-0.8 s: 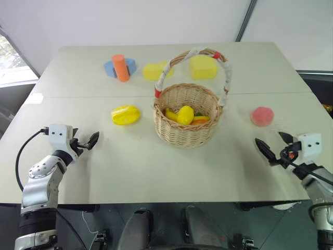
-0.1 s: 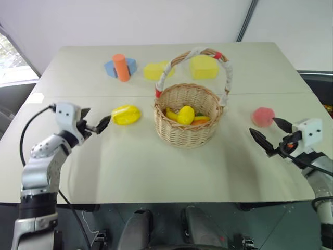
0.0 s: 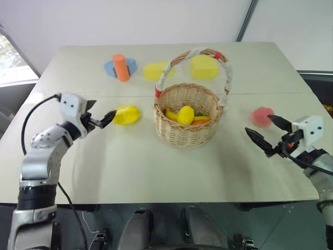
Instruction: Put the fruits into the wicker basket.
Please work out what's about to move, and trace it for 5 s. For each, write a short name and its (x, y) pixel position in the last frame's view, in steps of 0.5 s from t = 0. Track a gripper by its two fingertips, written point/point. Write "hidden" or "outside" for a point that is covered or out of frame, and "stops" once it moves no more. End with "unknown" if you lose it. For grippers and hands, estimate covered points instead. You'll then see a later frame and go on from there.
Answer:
yellow starfruit: (126, 115) (126, 115) (128, 115) (153, 112) (184, 106) (196, 102) (186, 105) stops
pink peach: (262, 117) (262, 117) (262, 117) (262, 117) (262, 117) (262, 117) (263, 117) (266, 115) (214, 104) (203, 105) (201, 106)
left gripper: (117, 110)/(97, 101) (126, 120)/(111, 105) (132, 122)/(123, 109) (155, 119)/(147, 105) (182, 116)/(172, 95) (189, 120)/(178, 94) (179, 132)/(169, 107) (177, 132)/(167, 107) (160, 129)/(148, 107) (159, 129)/(147, 107) (165, 128)/(153, 105)
right gripper: (245, 127)/(267, 116) (220, 133)/(237, 110) (200, 138)/(214, 108) (210, 131)/(225, 103) (223, 126)/(240, 101) (238, 117)/(257, 104) (253, 111)/(271, 106) (255, 114)/(274, 108) (201, 110)/(219, 95) (192, 116)/(208, 94) (216, 102)/(236, 90)

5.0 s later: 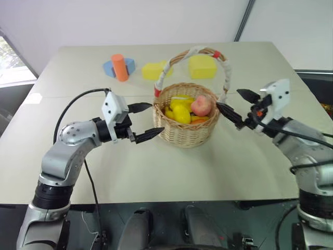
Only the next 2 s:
yellow starfruit: (185, 105) (227, 93) (260, 89) (272, 93) (271, 92)
pink peach: (201, 106) (245, 97) (279, 95) (291, 101) (289, 101)
wicker basket: (191, 103) (235, 88) (269, 83) (280, 89) (278, 88)
left gripper: (165, 128)/(153, 105) (167, 128)/(155, 106) (170, 129)/(158, 107) (162, 132)/(149, 112) (147, 136)/(133, 120)
right gripper: (216, 102)/(236, 90) (261, 97)/(274, 86) (295, 92)/(303, 85) (287, 105)/(301, 100) (258, 129)/(281, 118)

